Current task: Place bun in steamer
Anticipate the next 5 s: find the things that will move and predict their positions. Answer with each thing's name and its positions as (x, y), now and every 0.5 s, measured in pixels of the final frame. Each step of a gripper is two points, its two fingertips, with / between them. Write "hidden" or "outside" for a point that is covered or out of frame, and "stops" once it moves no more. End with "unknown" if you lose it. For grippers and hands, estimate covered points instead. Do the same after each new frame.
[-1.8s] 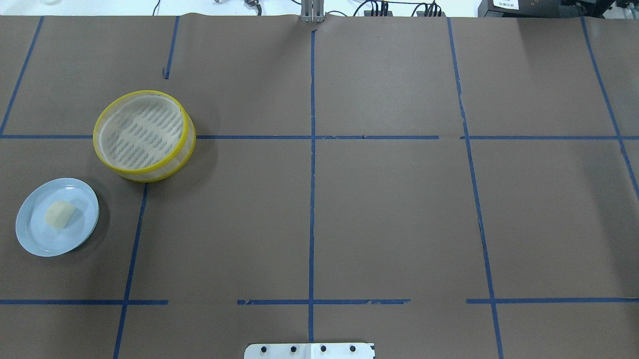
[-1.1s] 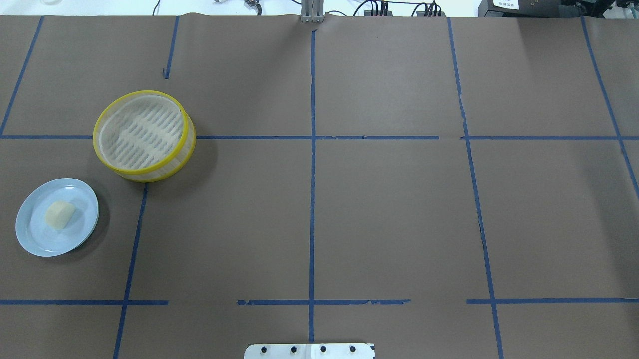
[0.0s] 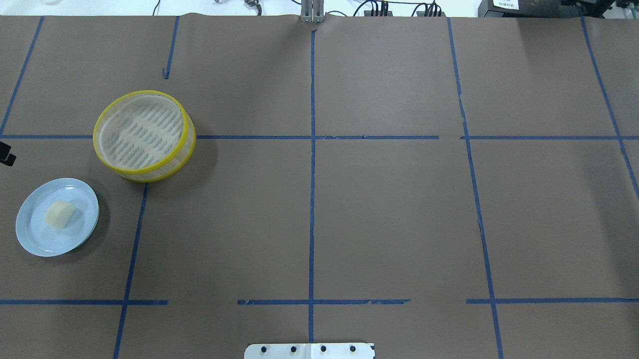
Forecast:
white bun: (60, 214) (60, 214) (60, 214) (60, 214) (60, 214) (60, 214) (61, 215) (63, 216) (63, 214) (44, 196) (7, 161)
robot's left gripper: outside/(10, 161) outside/(32, 189) (21, 212)/(60, 212) (29, 216)/(67, 217) (35, 216)/(73, 217) (42, 216)/(77, 218) (46, 216)/(76, 218) (53, 218)/(70, 218) (57, 217)/(66, 217) (50, 204)/(56, 204) outside/(6, 165)

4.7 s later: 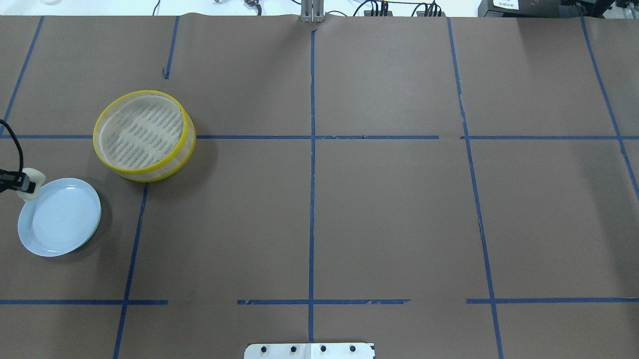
white bun: (31, 184) (20, 142) (63, 103) (125, 126) (139, 139) stops
robot's left gripper: (29, 189)/(35, 190) outside/(6, 146) (56, 99)/(63, 100) (126, 131)/(132, 132) (137, 141)/(143, 142) (126, 136)/(155, 141) (97, 102)/(135, 110) outside/(17, 66) outside outside outside

